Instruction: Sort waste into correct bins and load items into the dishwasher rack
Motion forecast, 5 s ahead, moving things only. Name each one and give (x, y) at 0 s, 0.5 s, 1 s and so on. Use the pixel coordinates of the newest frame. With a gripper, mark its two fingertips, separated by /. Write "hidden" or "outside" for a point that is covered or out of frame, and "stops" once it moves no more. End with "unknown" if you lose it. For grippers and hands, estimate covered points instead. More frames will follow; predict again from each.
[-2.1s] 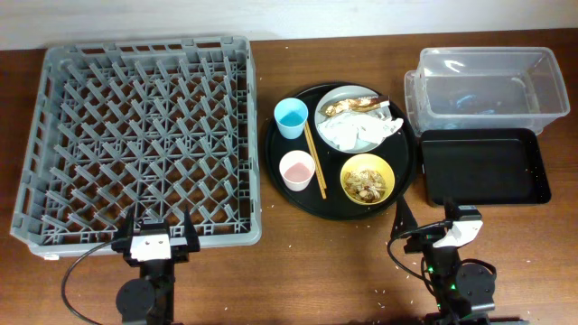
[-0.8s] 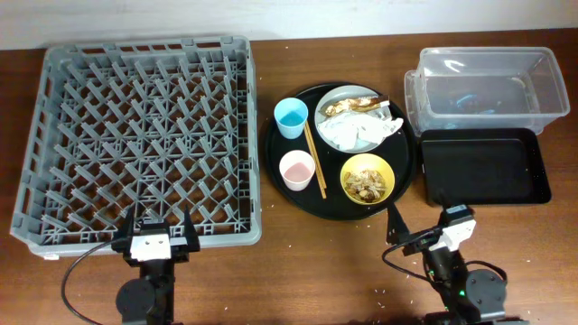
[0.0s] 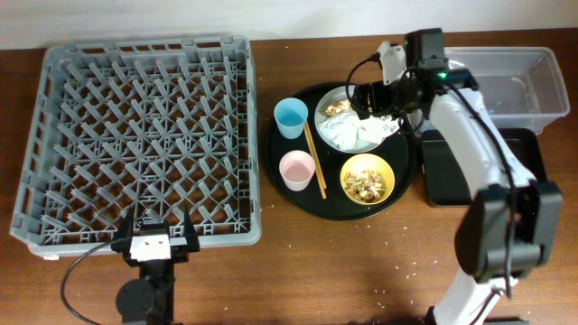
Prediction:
crumpled white napkin: (358, 128) (367, 131) (456, 51) (462, 76) (457, 99) (456, 99) (455, 99) (454, 99) (454, 99) (454, 99) hidden
gold foil wrapper: (355, 106) (355, 106) (355, 106) (355, 106) (352, 112) (395, 94) (465, 81) (485, 97) stops
yellow bowl: (367, 179) (367, 179) (367, 179) (367, 179) (367, 179) (367, 179) (367, 179) (367, 178) (368, 178) (365, 177) (392, 150)
food scraps: (365, 185) (365, 185) (365, 185) (365, 185) (365, 185) (365, 185) (365, 185) (365, 185) (367, 184) (363, 183) (393, 156)
robot's right gripper: (352, 103)/(387, 95) (356, 129)/(361, 127) (477, 42)/(478, 42) (387, 38)/(427, 53) (335, 94)/(363, 116) (354, 114)/(354, 115) (478, 64)/(502, 89) (334, 125)/(369, 130) (339, 183)/(344, 183) (333, 168)/(345, 169) (345, 168)/(345, 168)

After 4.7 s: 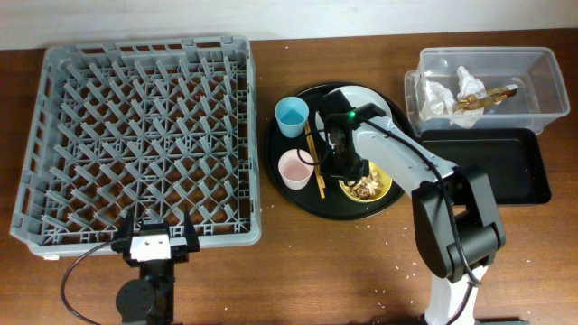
yellow bowl: (365, 177) (406, 136) (443, 140) (480, 145) (494, 144) (420, 155) (356, 172) stops
food scraps: (363, 183) (408, 142) (440, 160) (472, 179) (479, 182) stops
pink cup: (296, 169) (296, 169) (296, 169) (296, 169) (296, 169) (296, 169) (296, 169) (296, 169) (296, 169) (300, 149) (306, 116)
robot's left gripper: (132, 210)/(183, 206) (132, 210)/(183, 206) (132, 210)/(183, 206) (132, 210)/(183, 206) (132, 210)/(183, 206) (132, 210)/(183, 206) (132, 210)/(183, 206) (132, 210)/(183, 206) (134, 195)/(187, 194) (176, 171)/(216, 171) (237, 152)/(250, 159)
robot's right gripper: (332, 177)/(340, 178) (376, 127)/(376, 127) (463, 129)/(463, 129) (490, 139)/(490, 139) (507, 136)/(507, 136) (466, 127)/(466, 128) (334, 174)/(334, 174) (331, 177)/(344, 175) (303, 153)/(322, 151) (301, 163)/(301, 163) (322, 116)/(322, 116)

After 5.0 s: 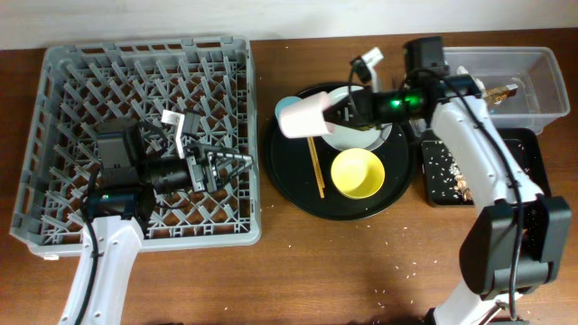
pink cup: (306, 116) (268, 122) (230, 129) (219, 140) (225, 165) (231, 185) stops
light blue cup: (292, 116) hidden hidden (292, 116) (292, 116) (292, 116) (292, 116) (292, 116) (292, 116) (292, 116) (276, 122)
robot's left gripper: (237, 152)/(250, 159) (233, 149)/(245, 140) (233, 148)/(244, 140) (215, 141)/(224, 131) (214, 135)/(220, 128) (211, 132)/(219, 125) (208, 136)/(218, 128) (213, 140)/(229, 132) (204, 148)/(238, 143) (193, 149)/(240, 143) (193, 149)/(240, 143)
robot's right gripper: (322, 116)/(322, 116) (259, 126)/(259, 126) (247, 132)/(247, 132) (234, 141)/(235, 141) (228, 143)/(235, 141) (230, 142)/(234, 140) (233, 143)/(240, 142) (262, 130)/(272, 131) (306, 116)/(325, 116) (297, 99)/(315, 102) (304, 117)/(304, 117)

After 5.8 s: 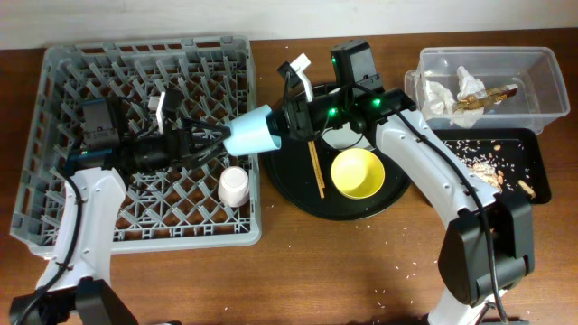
yellow bowl: (358, 173) (358, 173) (358, 173) (358, 173) (358, 173) (358, 173) (360, 171) hidden (205, 51) (208, 55) (217, 70)
light blue cup: (252, 132) (234, 136) (219, 140) hidden (231, 133) stops
robot's left gripper: (225, 144)/(229, 131) (230, 143)/(225, 134) (226, 142)/(226, 135) (204, 105)/(234, 101) (205, 132)/(244, 132) (276, 127)/(318, 134) (339, 163)/(340, 163) (217, 8)/(217, 8) (190, 48)/(190, 48) (194, 55)/(194, 55) (212, 60)/(226, 69)
robot's right gripper: (259, 129)/(259, 129) (228, 136)/(228, 136) (225, 134)/(234, 131) (309, 124)/(322, 127) (314, 135)/(329, 136) (412, 126)/(430, 135) (410, 126)/(443, 140) stops

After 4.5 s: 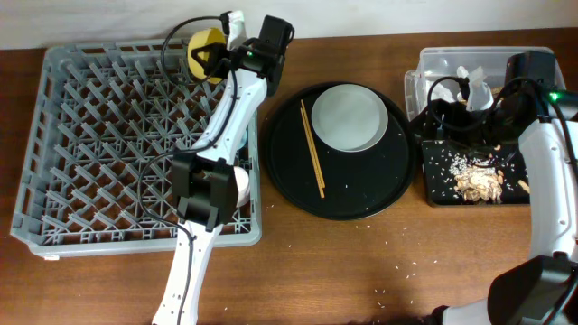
yellow bowl: (208, 55) (217, 70) (226, 86) (229, 92) (229, 92) hidden (229, 92) stops
pale grey plate: (350, 117) (350, 117) (350, 117) (350, 117) (352, 118) (316, 85) (221, 53) (160, 46) (153, 44) (158, 45) (169, 56)
robot's left gripper: (194, 55)/(194, 55) (212, 60)/(226, 69) (256, 72)/(280, 83) (309, 107)/(333, 107) (316, 118)/(322, 118) (313, 104)/(313, 104) (137, 18)/(137, 18) (144, 45)/(144, 45) (138, 27)/(138, 27) (136, 16)/(136, 16) (154, 34)/(154, 34)

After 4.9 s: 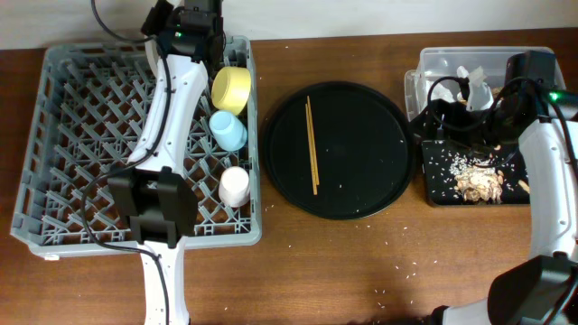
pale grey plate: (165, 51) (182, 72) stops
wooden chopstick: (311, 149) (311, 149) (311, 149) (311, 149) (310, 149) (309, 149) (298, 150) (259, 151) (220, 153) (191, 156) (204, 172)
wooden chopstick: (313, 140) (313, 140) (313, 140) (313, 140) (317, 140) (333, 139) (349, 137) stops
robot's left gripper: (149, 24)/(149, 24) (150, 32)/(187, 55) (262, 112)/(306, 118) (299, 150)/(323, 149) (294, 151)/(316, 152) (292, 157)/(313, 159) (307, 159)/(307, 159) (272, 105)/(272, 105) (195, 160)/(195, 160) (188, 158)/(195, 158) (229, 114)/(256, 117)

